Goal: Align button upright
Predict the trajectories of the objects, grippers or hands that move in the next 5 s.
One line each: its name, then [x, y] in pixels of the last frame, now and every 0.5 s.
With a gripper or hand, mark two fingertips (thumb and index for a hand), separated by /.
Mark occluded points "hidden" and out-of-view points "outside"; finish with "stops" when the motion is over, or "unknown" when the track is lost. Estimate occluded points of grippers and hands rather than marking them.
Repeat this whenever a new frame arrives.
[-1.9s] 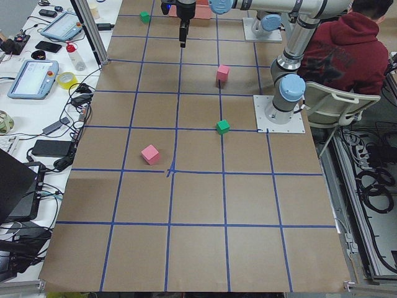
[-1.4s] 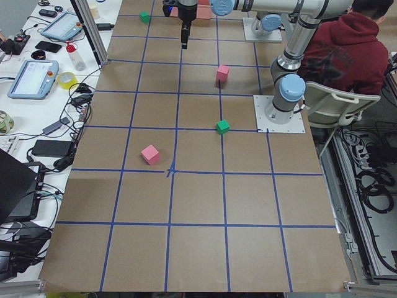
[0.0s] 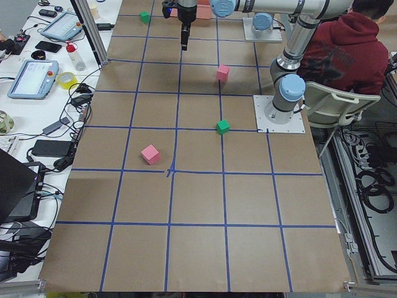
robot's right gripper: outside outside outside [187, 5]/outside [188, 8]/[190, 3] outside outside [168, 15]/[169, 12] [165, 43]/[168, 40] [166, 58]/[169, 55] [168, 64]/[171, 61]

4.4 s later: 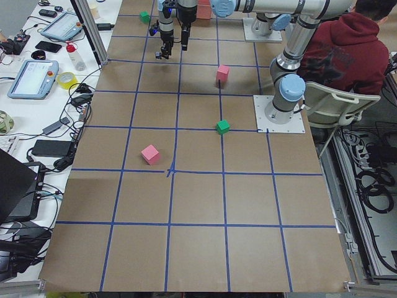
yellow-capped black push button: [162, 55] [163, 60] [164, 64] stops
robot's left gripper: [185, 51]/[187, 39] [185, 51]/[187, 39] [185, 51]/[187, 39] [187, 52]/[189, 40] [187, 53]/[189, 41] [187, 54]/[189, 42] [187, 56]/[189, 43] [186, 65]/[187, 53] [181, 69]/[182, 57] [172, 69]/[172, 58] [165, 68]/[166, 57]
robot's right gripper: [166, 57]/[169, 54] [168, 63]/[170, 60] [165, 61]/[170, 54] [167, 39]/[171, 31] [179, 5]/outside outside outside stops

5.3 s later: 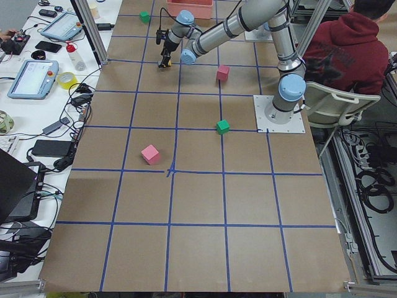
yellow-capped black push button: [164, 64] [164, 64] [164, 64] [164, 64] [164, 64] [164, 64] [165, 62] [166, 60] [168, 58] [176, 57] [179, 57]
human hand: [11, 37]/[18, 32] [6, 40]/[13, 36] [3, 41]/[8, 39] [13, 29]/[18, 27] [23, 16]/[29, 16] [34, 4]/[39, 4] outside outside outside outside outside
robot's left gripper: [162, 67]/[162, 56] [158, 68]/[159, 58] [157, 70]/[158, 60] [161, 71]/[162, 61] [167, 71]/[166, 61] [170, 69]/[169, 60] [167, 66]/[167, 62] [165, 62]/[165, 57] [172, 61]/[172, 56] [180, 55]/[178, 51] [182, 56]/[179, 52]

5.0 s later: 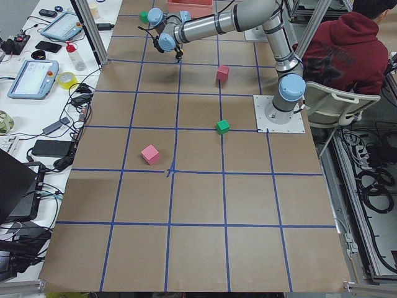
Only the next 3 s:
robot's left gripper: [182, 56]/[179, 52] [181, 57]/[178, 53] [181, 58]/[177, 54] [180, 58]/[172, 48] [186, 54]/[184, 42] [189, 50]/[190, 37] [189, 51]/[191, 39]

